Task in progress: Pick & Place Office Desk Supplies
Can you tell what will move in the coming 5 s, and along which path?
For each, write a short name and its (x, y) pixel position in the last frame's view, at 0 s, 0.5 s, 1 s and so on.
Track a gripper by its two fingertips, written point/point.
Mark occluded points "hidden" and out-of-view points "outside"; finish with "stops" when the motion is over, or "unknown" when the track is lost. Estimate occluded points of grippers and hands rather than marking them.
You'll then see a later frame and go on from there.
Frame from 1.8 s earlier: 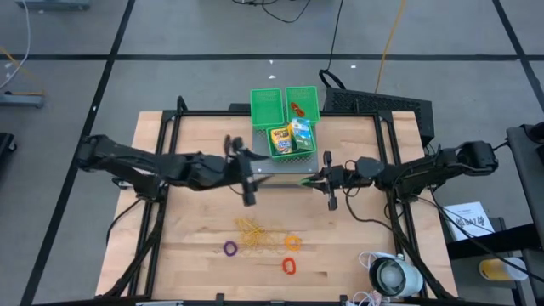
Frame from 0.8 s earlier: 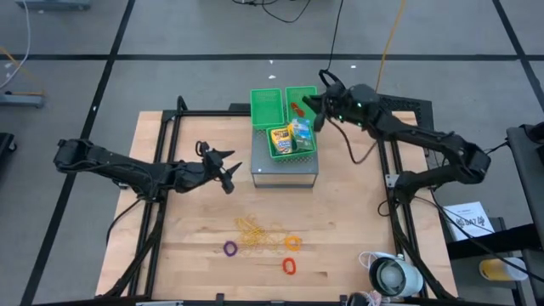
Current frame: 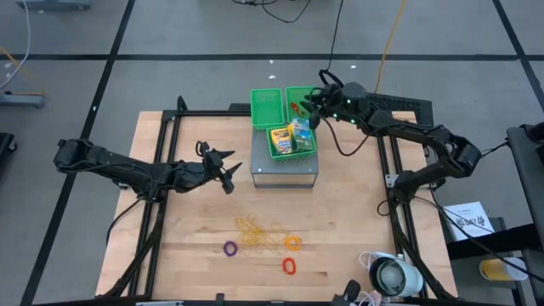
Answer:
purple hair tie: (230, 248) (230, 248) (230, 248) (230, 248) (229, 249) (224, 250) (243, 220) (274, 186) (281, 184) stops
robot's left gripper: (235, 152)/(242, 162) (242, 163)/(246, 175) (239, 209)/(239, 222) (231, 231)/(232, 243) (230, 237)/(231, 248) (227, 243)/(228, 244) (243, 217)/(243, 218) (276, 178)/(277, 180) (282, 177)/(282, 179) stops
robot's right gripper: (300, 100)/(304, 96) (312, 139)/(310, 128) (334, 179)/(331, 168) (336, 182)/(333, 171) (336, 182)/(333, 171) (336, 181)/(333, 171) (331, 181)/(328, 171) (307, 184)/(306, 172) (281, 189)/(281, 174) (279, 183)/(279, 176) (279, 180)/(279, 179)

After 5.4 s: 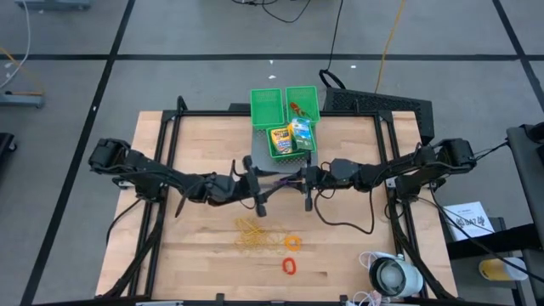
purple hair tie: (285, 182) (293, 167) (298, 144) (302, 120) (305, 106) stops
orange hair tie: (292, 243) (292, 243) (292, 243) (292, 243) (292, 243) (292, 243) (292, 243) (292, 243) (293, 241) (294, 238) (292, 222)
robot's left gripper: (279, 173)/(283, 186) (237, 154)/(243, 174) (207, 141)/(217, 155) (209, 143)/(219, 156) stops
robot's right gripper: (280, 181)/(280, 180) (293, 163)/(293, 163) (305, 106)/(305, 106) (303, 100)/(305, 98) (301, 105)/(306, 97) (314, 182)/(308, 171) (300, 230)/(297, 218) (294, 241)/(291, 231) (295, 244)/(292, 234) (297, 231)/(296, 230) (293, 216)/(293, 216)

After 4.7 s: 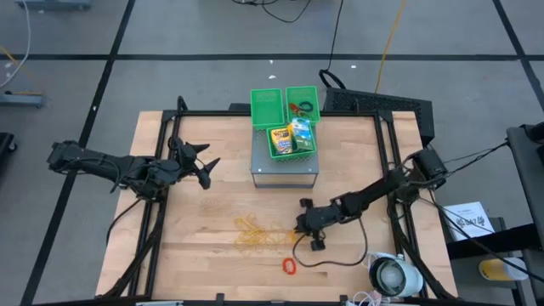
orange hair tie: (295, 236) (289, 214) (279, 198) (285, 170) (295, 115) (303, 98) (303, 104) stops
robot's left gripper: (210, 145)/(221, 158) (219, 156)/(227, 168) (256, 189)/(256, 207) (261, 188)/(261, 206) (256, 174)/(259, 192) (254, 169)/(259, 186) (256, 175)/(259, 193) (265, 197)/(265, 217) (289, 229)/(285, 248) (296, 244)/(292, 261) (286, 243)/(283, 260)
robot's right gripper: (296, 229)/(296, 228) (287, 210)/(287, 209) (279, 196)/(279, 196) (290, 170)/(290, 170) (302, 94)/(302, 94) (305, 91)/(306, 90) (299, 102)/(303, 94) (307, 162)/(304, 150) (313, 194)/(309, 183) (318, 197)/(314, 186) (323, 194)/(319, 183)

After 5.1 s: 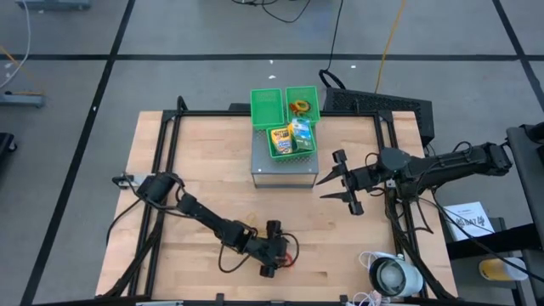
red hair tie: (287, 261) (284, 250) (281, 238) (282, 219) (287, 200) (291, 199) (292, 200) (292, 200) (292, 199) (298, 166) (303, 124)
robot's left gripper: (283, 240)/(281, 257) (284, 246)/(282, 256) (284, 247)/(284, 248) (279, 211)/(279, 212) (288, 193)/(288, 195) (288, 193)/(288, 194) (291, 195)/(291, 197) (290, 195)/(290, 197) (291, 188)/(292, 194) (258, 176)/(263, 194) (218, 149)/(223, 168)
robot's right gripper: (322, 194)/(319, 183) (322, 195)/(319, 183) (322, 195)/(319, 183) (316, 199)/(313, 188) (296, 195)/(295, 185) (298, 207)/(295, 197) (291, 202)/(289, 192) (291, 201)/(290, 200) (291, 201)/(290, 200) (303, 188)/(303, 187) (306, 118)/(306, 117)

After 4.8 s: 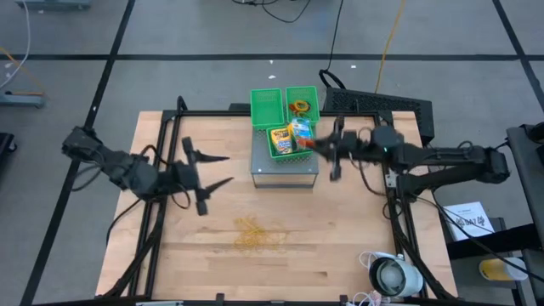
red hair tie: (303, 141) (304, 98) (303, 99) (306, 111) (307, 115) stops
robot's left gripper: (230, 157)/(235, 177) (208, 139)/(213, 156) (198, 133)/(205, 146) (196, 132)/(203, 144) (196, 132)/(203, 144) (230, 177)/(231, 191) (250, 211)/(247, 224) (252, 218)/(250, 230) (247, 215)/(246, 227) stops
robot's right gripper: (308, 143)/(308, 142) (306, 100)/(306, 99) (304, 100)/(305, 99) (304, 100)/(306, 97) (308, 130)/(308, 124) (316, 185)/(313, 180) (319, 197)/(316, 191) (321, 200)/(318, 195) (323, 186)/(321, 181) (335, 169)/(335, 165) (341, 164)/(341, 163)

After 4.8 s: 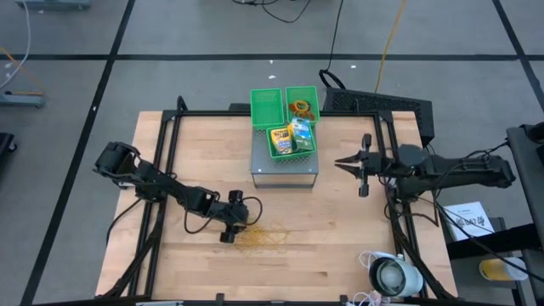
thin yellow rubber band: (243, 225) (243, 225) (244, 225) (244, 225) (245, 225) (249, 223) (254, 214) (258, 175) (260, 127) (266, 105) (269, 106)
robot's left gripper: (248, 215)/(246, 227) (249, 214)/(246, 227) (249, 214)/(246, 227) (249, 213)/(247, 225) (248, 217)/(247, 223) (248, 219)/(248, 220) (260, 214)/(260, 214) (258, 166)/(258, 166) (251, 99)/(251, 100) (265, 92)/(265, 92) (263, 92)/(265, 94)
robot's right gripper: (338, 162)/(338, 160) (346, 166)/(346, 166) (345, 172)/(345, 172) (346, 188)/(346, 188) stops

